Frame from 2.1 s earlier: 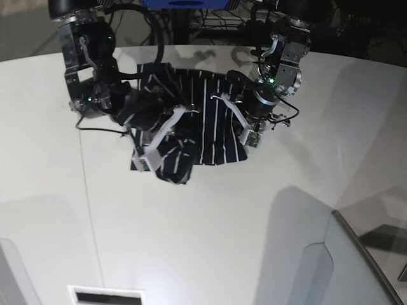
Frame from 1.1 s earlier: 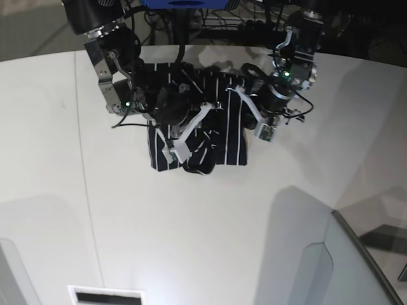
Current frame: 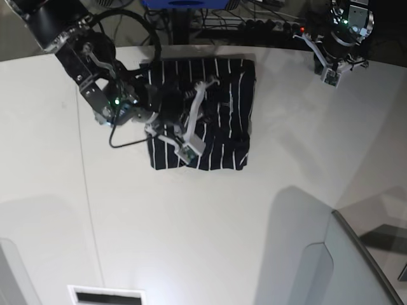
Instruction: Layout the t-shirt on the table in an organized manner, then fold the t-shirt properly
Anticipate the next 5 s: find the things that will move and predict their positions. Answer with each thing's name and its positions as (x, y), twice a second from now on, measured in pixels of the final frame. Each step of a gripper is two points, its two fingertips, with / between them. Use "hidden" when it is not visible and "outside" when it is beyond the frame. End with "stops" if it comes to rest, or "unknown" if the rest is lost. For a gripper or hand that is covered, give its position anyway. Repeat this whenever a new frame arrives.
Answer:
navy striped t-shirt: (200, 114) (199, 115) (195, 116) (195, 116) (194, 116) (193, 116) (191, 116) (190, 117) stops
robot's left gripper: (319, 73)/(319, 73) (318, 78)/(318, 77) (318, 70)/(318, 70) (310, 81)/(310, 81) (270, 110)/(270, 110) (241, 103)/(241, 103) (292, 129)/(292, 129) (201, 139)/(201, 139) (207, 133)/(207, 133) stops
robot's right gripper: (220, 113)/(220, 113) (212, 142)/(212, 142) (171, 160)/(171, 160) (223, 162)/(223, 163) (232, 154)/(231, 154) (223, 173)/(222, 173) (184, 188)/(184, 188) (149, 166)/(149, 166) (153, 167)/(153, 167) (150, 157)/(150, 157) (177, 150)/(177, 150)

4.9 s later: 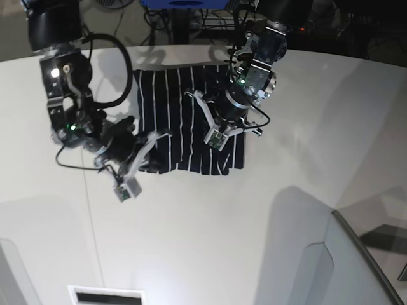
navy striped t-shirt: (190, 119) (188, 119) (188, 119) (188, 121) (192, 121) (192, 121) (191, 121) (189, 124) (215, 124) (181, 119) (177, 124)
robot's left gripper: (207, 132)/(207, 132) (207, 131)/(207, 131) (207, 131)/(207, 131) (208, 132)/(207, 131) (252, 152)/(252, 152) (263, 121)/(243, 122) (238, 115)/(218, 116) (223, 125)/(220, 124) (243, 152)/(241, 148) (179, 152)/(179, 148) (175, 158)/(175, 153)
robot's right gripper: (170, 165)/(170, 165) (165, 143)/(165, 143) (163, 115)/(162, 115) (158, 113)/(157, 113) (157, 120)/(156, 120) (155, 115)/(155, 115) (154, 114)/(154, 114) (153, 114)/(153, 114) (123, 129)/(123, 129) (70, 111)/(69, 111) (69, 101)/(69, 101)

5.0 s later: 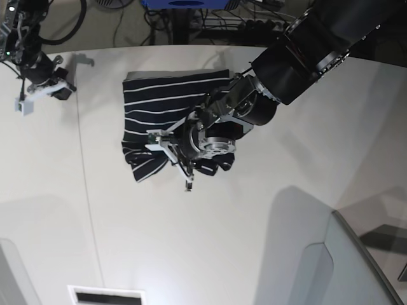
robot's left gripper: (175, 158)/(175, 153) (173, 157)/(174, 153) (155, 182)/(158, 152) (164, 221)/(161, 194) (261, 142)/(261, 142) (264, 112)/(264, 112) (258, 118)/(258, 118) (234, 163)/(234, 163) (221, 169)/(221, 169) (273, 97)/(273, 97) (259, 9)/(259, 9)
robot's right gripper: (69, 101)/(69, 101) (71, 101)/(71, 101) (74, 102)/(74, 102) (74, 107)/(73, 107) (148, 123)/(148, 123) (154, 106)/(154, 106) (151, 115)/(151, 115) (139, 159)/(139, 159) (122, 160)/(122, 160) (93, 111)/(93, 111) (94, 40)/(94, 40)

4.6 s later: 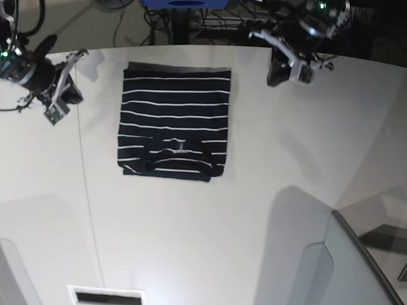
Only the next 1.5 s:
robot's left gripper: (271, 81)/(271, 81) outside outside (249, 10)/(249, 10)
robot's right gripper: (87, 98)/(87, 98) (97, 23)/(97, 24) outside (102, 8)/(102, 8)

